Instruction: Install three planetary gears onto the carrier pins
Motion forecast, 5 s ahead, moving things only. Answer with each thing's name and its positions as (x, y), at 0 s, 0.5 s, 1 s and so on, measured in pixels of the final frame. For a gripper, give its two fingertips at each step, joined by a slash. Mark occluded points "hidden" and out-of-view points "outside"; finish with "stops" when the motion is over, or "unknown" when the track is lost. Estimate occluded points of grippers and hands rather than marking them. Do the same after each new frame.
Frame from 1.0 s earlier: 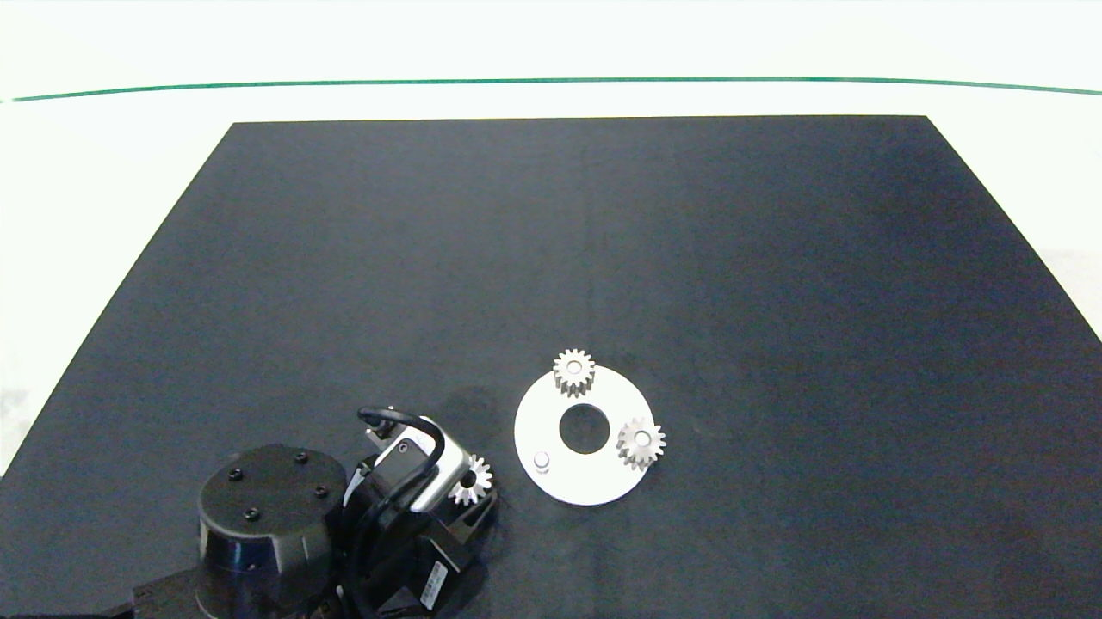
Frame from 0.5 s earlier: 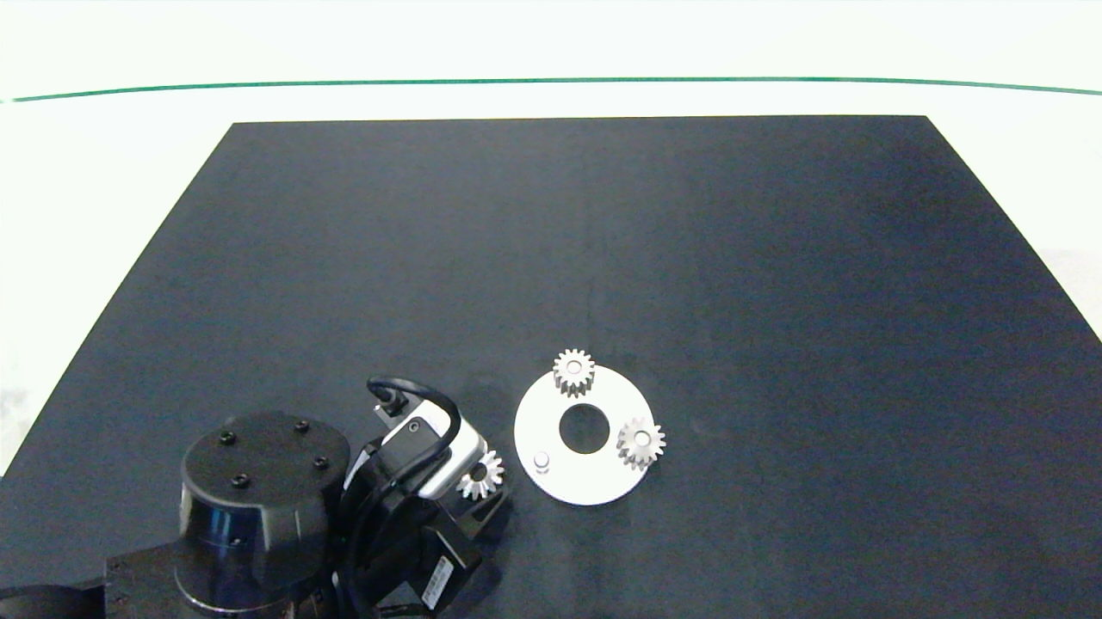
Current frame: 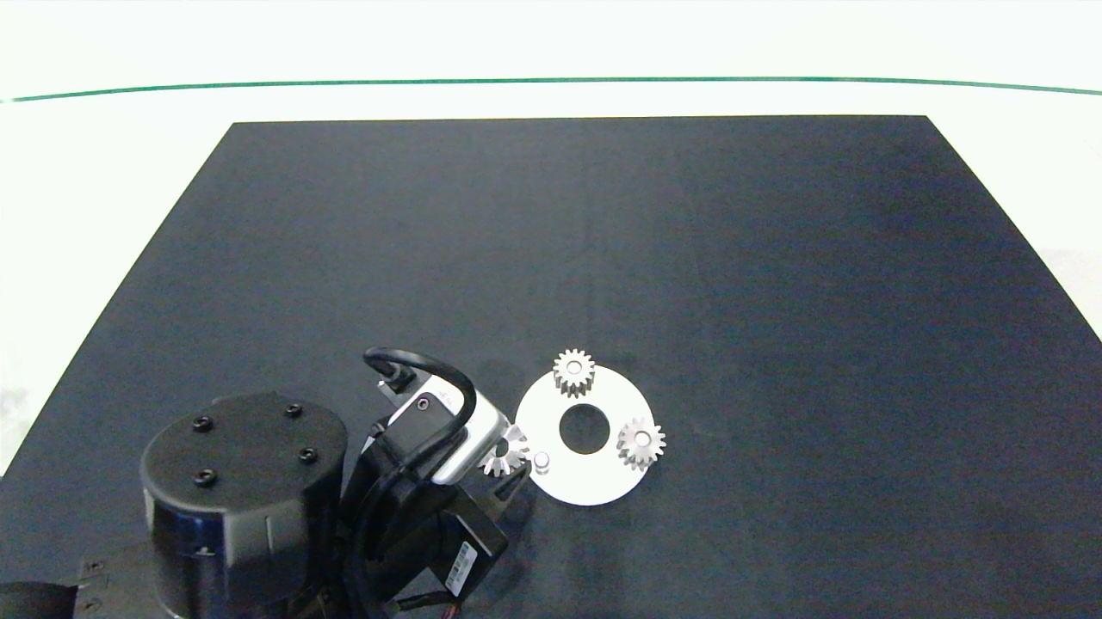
small silver gear: (503, 451) (524, 456) (538, 463) (546, 470) (549, 471) (544, 469) stops
robot's left gripper: (505, 452)/(510, 458) (526, 461)/(531, 466) (539, 461)/(543, 466) (550, 464)/(555, 470) (554, 464)/(559, 469) (549, 463)/(554, 469) (551, 459)/(556, 464) (544, 461)/(549, 466) (512, 420)/(588, 508) (509, 421)/(586, 507) (380, 362)/(467, 420)

